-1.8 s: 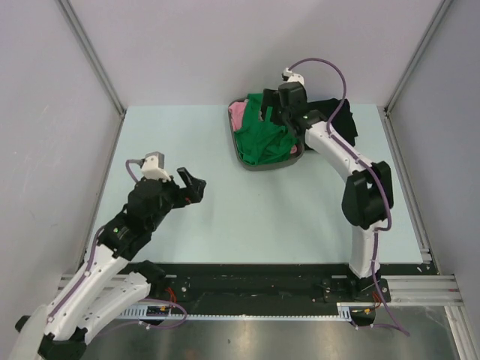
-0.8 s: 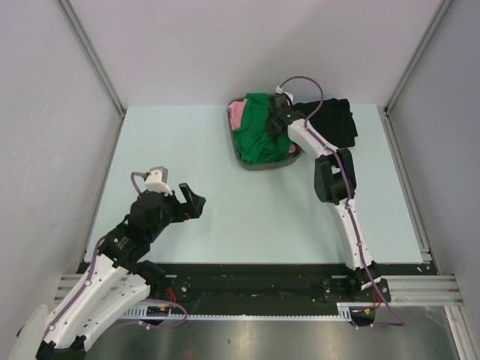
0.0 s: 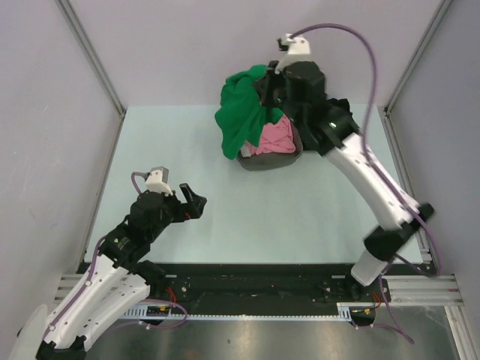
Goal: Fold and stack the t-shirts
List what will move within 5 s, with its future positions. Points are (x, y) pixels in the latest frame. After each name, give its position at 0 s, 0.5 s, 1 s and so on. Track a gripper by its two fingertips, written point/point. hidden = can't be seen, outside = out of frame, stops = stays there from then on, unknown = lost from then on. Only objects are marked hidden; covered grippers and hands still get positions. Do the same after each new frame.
green t-shirt: (245, 107) (307, 200) (312, 215) (315, 221) stops
grey laundry basket with clothes: (265, 132) (265, 132) (265, 132) (265, 132) (254, 130) (214, 136) (165, 146) (161, 148) (161, 148) (157, 144) (146, 137)
robot's left gripper: (181, 201)/(205, 198) (187, 200)/(210, 196) (208, 196)/(230, 194) (203, 191)/(225, 189) (195, 195)/(218, 193) (194, 196)/(217, 193) (189, 197)/(213, 194) (191, 202)/(214, 198) (186, 201)/(207, 190) (187, 180)/(205, 166) (163, 185)/(180, 170)
robot's right gripper: (260, 83)/(260, 83) (315, 167)/(332, 167) (293, 165)/(320, 167) (297, 156)/(319, 163) (282, 148)/(286, 149) (243, 152)/(244, 152) (198, 158)/(201, 159) (199, 142)/(213, 149) (250, 120)/(269, 121) (258, 171)/(277, 165) (263, 186)/(282, 181)

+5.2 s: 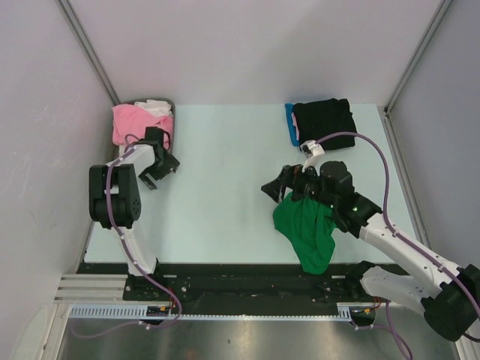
green t-shirt: (315, 221) (315, 221) (315, 221) (315, 221) (315, 221) (305, 216) (276, 201) (249, 197) (278, 224) stops
robot's left gripper: (156, 187)/(172, 172) (135, 184)/(152, 168) (167, 185)/(187, 170) (177, 194)/(198, 183) (175, 197)/(196, 187) (174, 198)/(195, 189) (170, 201)/(193, 192) (166, 197)/(190, 188) (178, 203)/(200, 195) (188, 206)/(210, 199) (188, 207)/(210, 201)
robot's right gripper: (262, 187)/(281, 181) (261, 188)/(279, 183) (273, 196)/(295, 192) (266, 236)/(285, 226) (268, 224)/(277, 220) (274, 226)/(275, 226) (259, 196)/(259, 196) (311, 151)/(311, 151) (321, 185)/(351, 187) (294, 179)/(317, 179) (292, 182)/(309, 183)

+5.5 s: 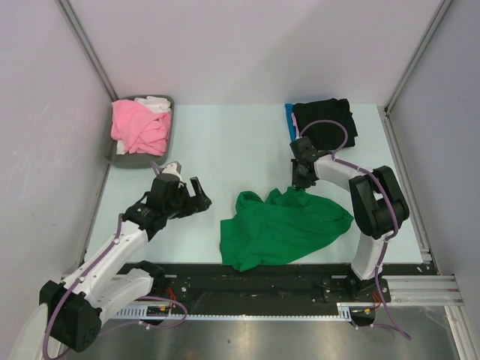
green t-shirt: (281, 227) (282, 217) (303, 206) (311, 210) (311, 210) (312, 209) (310, 209) (249, 180) (270, 213) (272, 219) (270, 222)
robot's left gripper: (188, 207)/(210, 201) (192, 197)/(213, 191) (211, 184)/(232, 179) (252, 202)/(271, 201) (265, 215)/(285, 218) (263, 210)/(283, 214) (270, 218)/(270, 218) (206, 169)/(206, 169) (250, 245)/(271, 251) (257, 186)/(283, 185) (211, 198)/(232, 193)
robot's right gripper: (298, 187)/(298, 187) (307, 141)/(307, 141) (387, 125)/(387, 125) (377, 137)/(377, 137) (377, 141)/(377, 141) (378, 143)/(378, 143) (376, 145)/(376, 145) (324, 129)/(324, 129) (318, 122)/(318, 122) (321, 124)/(321, 124) (314, 134)/(314, 134)

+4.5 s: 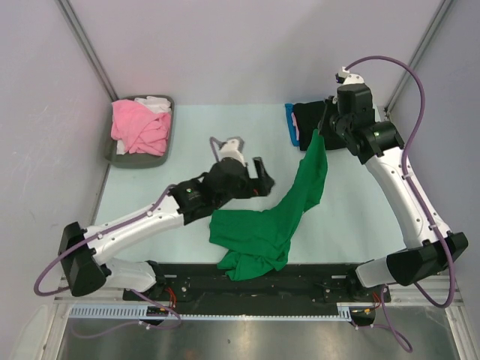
green t-shirt: (271, 219) (270, 222) (270, 222) (270, 222) (265, 203) (259, 185) (279, 187) (285, 208) (270, 239) (261, 230) (256, 200)
robot's left gripper: (248, 184)/(274, 182) (211, 200)/(231, 195) (210, 215)/(227, 211) (222, 207)/(222, 207) (209, 173)/(209, 173) (177, 145)/(177, 145) (78, 138)/(78, 138) (95, 147)/(95, 147) (191, 149)/(191, 149) (188, 153)/(188, 153) (186, 129)/(186, 129)
robot's right gripper: (321, 125)/(321, 125) (314, 134)/(314, 134) (314, 136)/(314, 136) (315, 136)/(315, 136) (318, 130)/(318, 130) (328, 103)/(328, 103) (420, 91)/(420, 91) (444, 102)/(444, 102) (318, 109)/(318, 109) (311, 120)/(311, 120) (303, 92)/(303, 92)

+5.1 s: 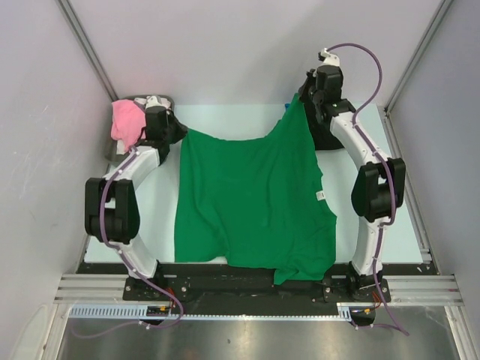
green t-shirt: (255, 196) (254, 188) (251, 182) (251, 188) (251, 191) (251, 191) (250, 191) (249, 191) (248, 192) (245, 195) (245, 195)
robot's left gripper: (185, 128)/(185, 128) (181, 120)/(181, 120) (177, 112)/(182, 108) (170, 137)/(186, 124) (169, 175)/(189, 161) (168, 222)/(187, 209) (167, 229)/(187, 219) (169, 232)/(185, 222) (159, 242)/(173, 228) (147, 244)/(160, 231) (146, 209)/(167, 191)
robot's right gripper: (302, 90)/(302, 90) (297, 84)/(297, 84) (292, 75)/(304, 78) (295, 99)/(318, 104) (297, 126)/(325, 130) (276, 176)/(304, 174) (283, 182)/(310, 181) (289, 178)/(317, 178) (295, 178)/(322, 179) (302, 170)/(328, 174) (283, 173)/(308, 176)

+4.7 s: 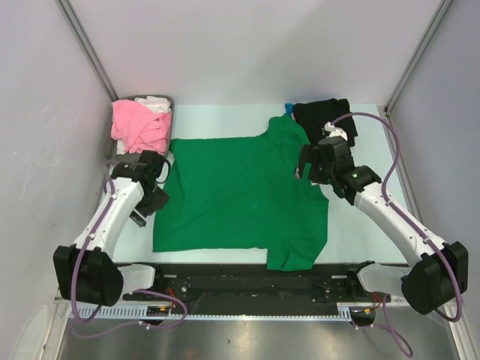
robot's left gripper: (143, 224)/(159, 209) (154, 200)/(175, 184) (158, 197)/(179, 182) (161, 220)/(183, 206) (162, 220)/(184, 205) (163, 219)/(185, 205) (163, 220)/(186, 206) (164, 222)/(186, 208) stops
robot's right gripper: (296, 170)/(322, 174) (279, 173)/(301, 177) (268, 171)/(289, 175) (280, 244)/(304, 246) (292, 254)/(315, 262) (293, 262)/(317, 269) (289, 258)/(307, 263) (289, 255)/(304, 260) (294, 260)/(313, 264) (295, 271)/(310, 272) (298, 272)/(298, 272)

